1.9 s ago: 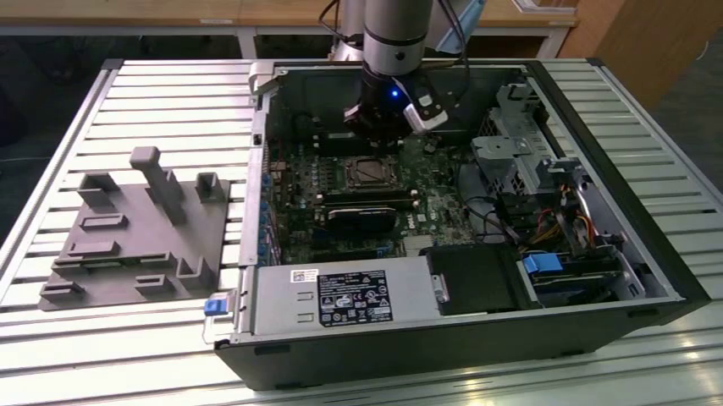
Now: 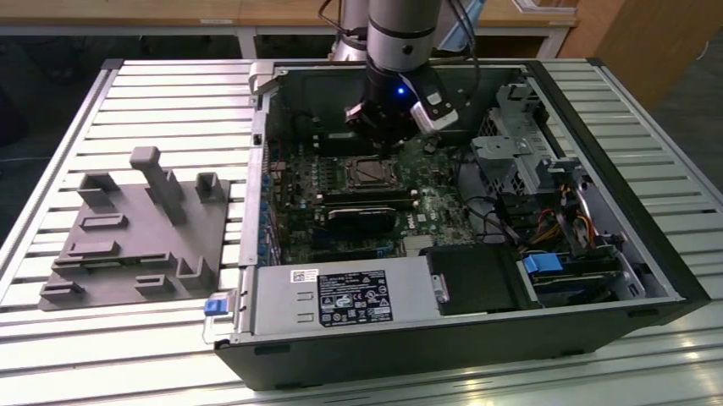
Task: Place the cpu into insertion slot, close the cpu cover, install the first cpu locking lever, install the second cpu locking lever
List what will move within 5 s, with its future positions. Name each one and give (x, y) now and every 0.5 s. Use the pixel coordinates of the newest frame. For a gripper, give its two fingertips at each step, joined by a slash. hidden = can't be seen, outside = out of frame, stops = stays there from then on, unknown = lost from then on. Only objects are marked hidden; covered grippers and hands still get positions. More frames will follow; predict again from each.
metal cpu locking lever: (390, 177) (390, 177) (390, 177) (390, 177) (389, 177) (385, 178) (382, 178) (380, 180) (377, 181) stops
gripper: (385, 163)/(384, 163) (386, 168)/(386, 168) (387, 171)/(386, 171) (387, 173)/(387, 173) (387, 175)/(387, 175) (387, 180)/(387, 180) (381, 182)/(380, 182) (374, 183)/(374, 183) (370, 187)/(370, 187) stops

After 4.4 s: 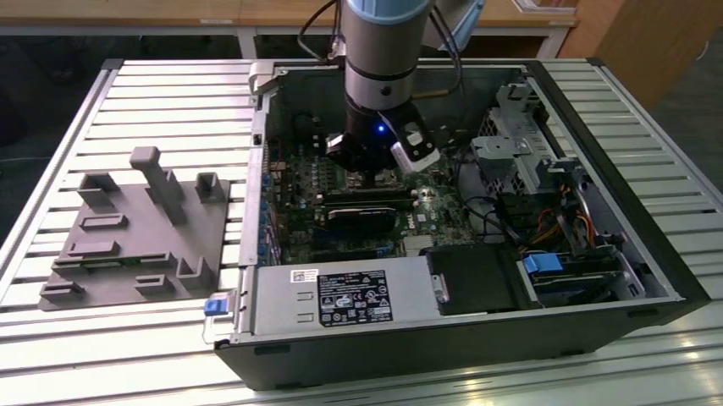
gripper: (369, 189)/(369, 189) (369, 190)/(368, 190) (363, 190)/(362, 190) (360, 190)/(360, 190) (359, 192)/(359, 192) (359, 193)/(358, 193) (357, 192)/(356, 192) (355, 195)/(355, 195) (352, 196)/(352, 196) stops

